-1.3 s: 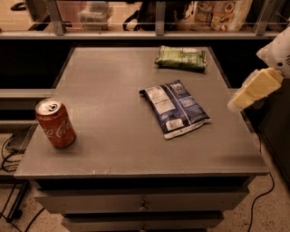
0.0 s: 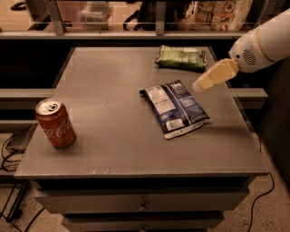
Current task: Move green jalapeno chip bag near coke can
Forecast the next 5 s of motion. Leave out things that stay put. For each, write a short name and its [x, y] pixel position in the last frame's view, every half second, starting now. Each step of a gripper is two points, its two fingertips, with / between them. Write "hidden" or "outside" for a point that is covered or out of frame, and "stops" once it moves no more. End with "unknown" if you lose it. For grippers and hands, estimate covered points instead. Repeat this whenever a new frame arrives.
green jalapeno chip bag: [181, 58] [181, 58] [181, 58] [181, 58] [181, 58] [181, 58] [180, 58] [177, 58] [172, 56] [170, 49] [166, 42]
robot gripper with yellow fingers: [195, 87]/[199, 82] [178, 80]/[181, 75] [169, 72]/[172, 68] [167, 70]/[170, 66] [163, 65]/[167, 61] [161, 61]/[165, 57] [163, 61]/[167, 55] [166, 61]/[170, 54] [172, 58]/[174, 53] [171, 49]/[173, 44] [169, 41]/[170, 36]

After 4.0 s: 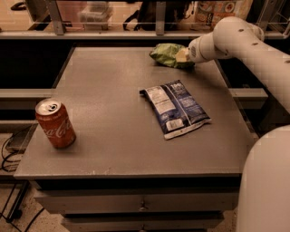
green jalapeno chip bag: [172, 56] [170, 49] [166, 42] [160, 39] [151, 42] [138, 46] [126, 51] [118, 57] [110, 73] [103, 90] [96, 108]
robot gripper with yellow fingers: [172, 58]/[174, 53] [171, 49]/[173, 44] [169, 41]/[170, 36] [164, 36]/[167, 32] [157, 38]/[159, 33] [145, 41]/[147, 36] [134, 45]/[137, 39] [125, 50]/[128, 43] [117, 65]/[120, 57] [110, 82]/[113, 73] [102, 98]/[106, 89]

